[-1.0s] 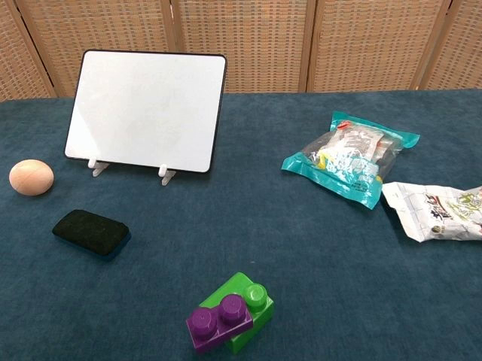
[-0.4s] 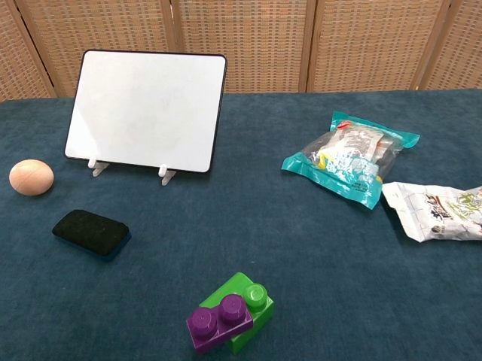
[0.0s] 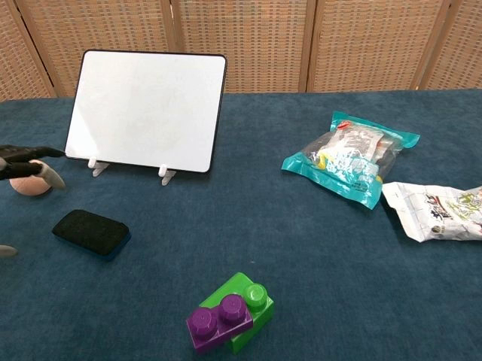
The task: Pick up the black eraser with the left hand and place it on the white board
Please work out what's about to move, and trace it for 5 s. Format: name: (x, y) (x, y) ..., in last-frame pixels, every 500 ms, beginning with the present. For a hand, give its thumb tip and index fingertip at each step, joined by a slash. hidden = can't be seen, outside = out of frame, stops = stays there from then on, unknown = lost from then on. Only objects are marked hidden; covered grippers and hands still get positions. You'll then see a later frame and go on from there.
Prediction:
black eraser with blue base: (91, 235) (91, 235) (85, 236) (85, 136) (100, 81) (108, 80) (110, 96) (111, 102) stops
left robot hand: (16, 252)/(63, 187) (77, 256)/(114, 204) (82, 258)/(105, 221) (90, 158)/(101, 118) (111, 102)/(111, 61) (120, 99)/(116, 62) (123, 112)/(120, 79) (124, 118)/(121, 86) (122, 116)/(123, 73) (123, 112)/(120, 47) (78, 99)/(77, 17)

